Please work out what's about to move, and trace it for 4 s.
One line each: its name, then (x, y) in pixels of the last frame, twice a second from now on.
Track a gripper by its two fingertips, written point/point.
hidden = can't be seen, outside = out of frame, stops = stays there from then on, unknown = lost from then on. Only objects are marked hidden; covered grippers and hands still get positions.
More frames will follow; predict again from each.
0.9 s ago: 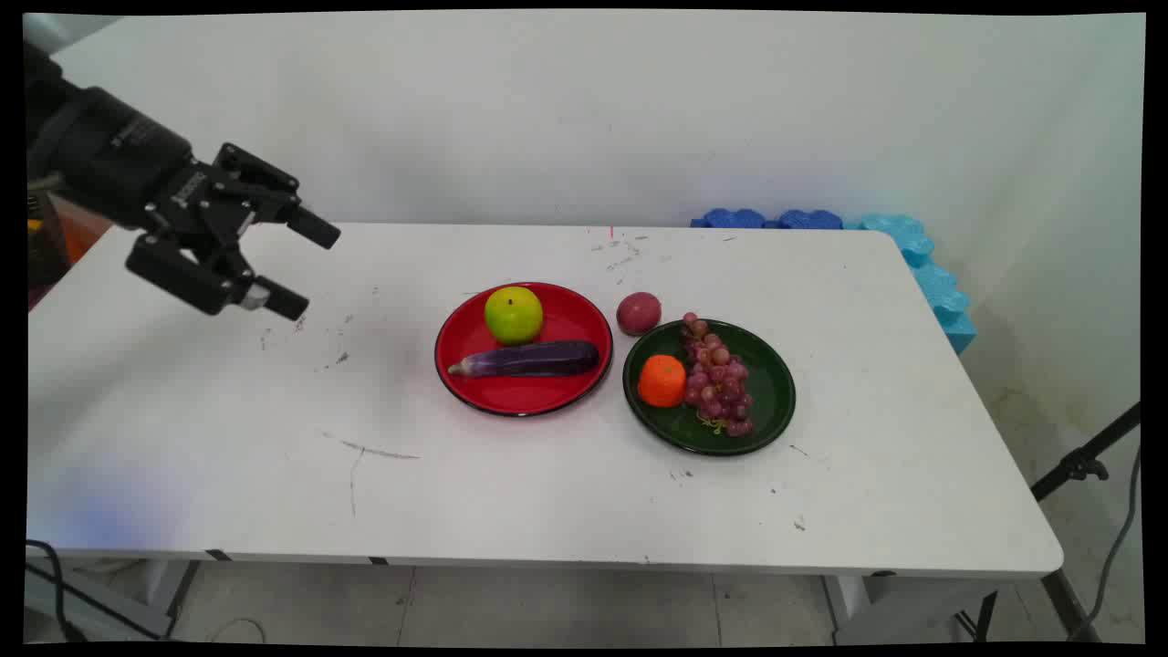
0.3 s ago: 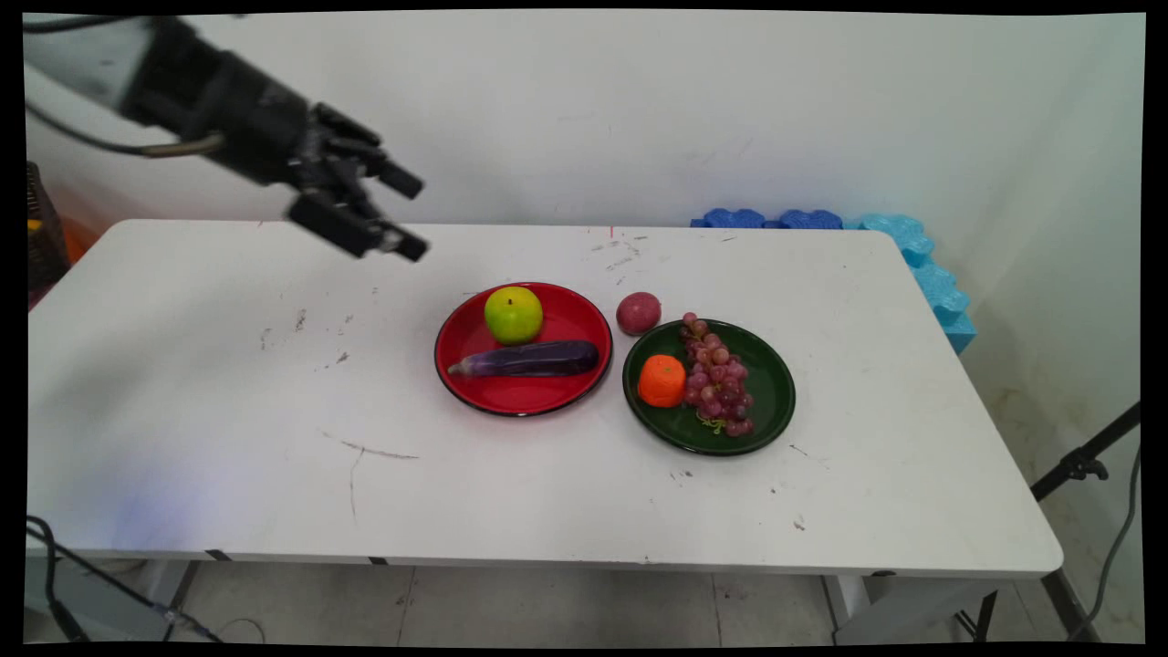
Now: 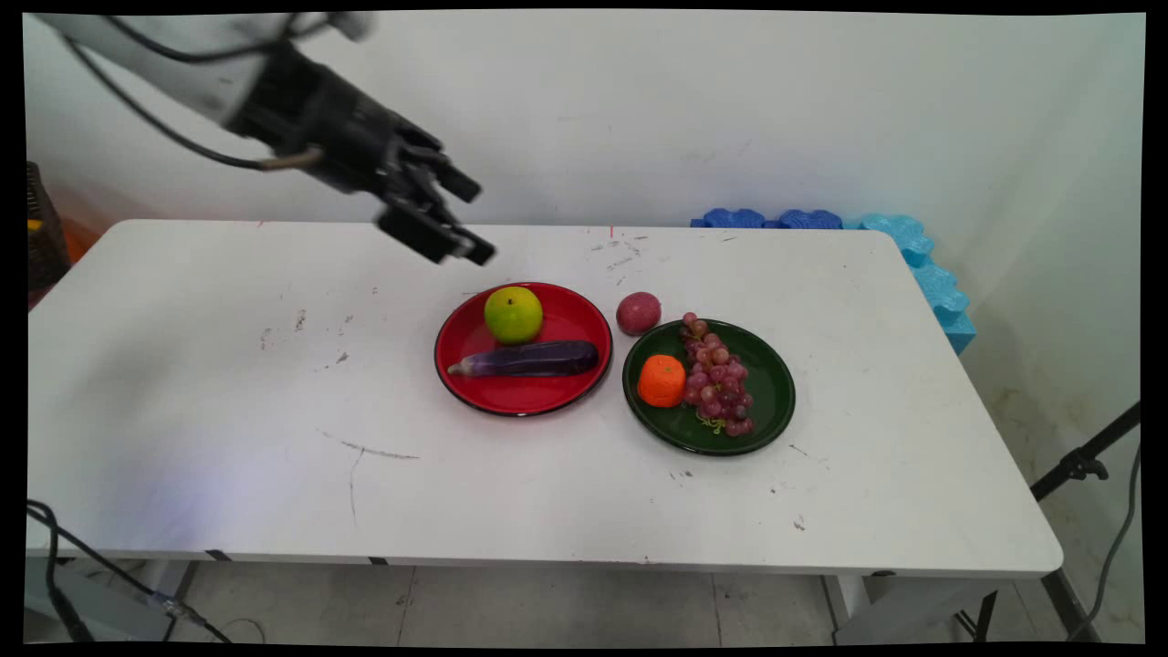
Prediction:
orange: (661, 380) (661, 380) (661, 380) (661, 380) (661, 379) (664, 378) (630, 379) (594, 380) (562, 381)
black robot gripper: (489, 257)/(474, 193) (562, 316)/(554, 252) (622, 367)/(620, 308) (653, 398)/(648, 344) (661, 405)/(657, 357) (664, 393)/(660, 361) (631, 394)/(627, 360) (595, 395)/(590, 359) (564, 396)/(558, 358)

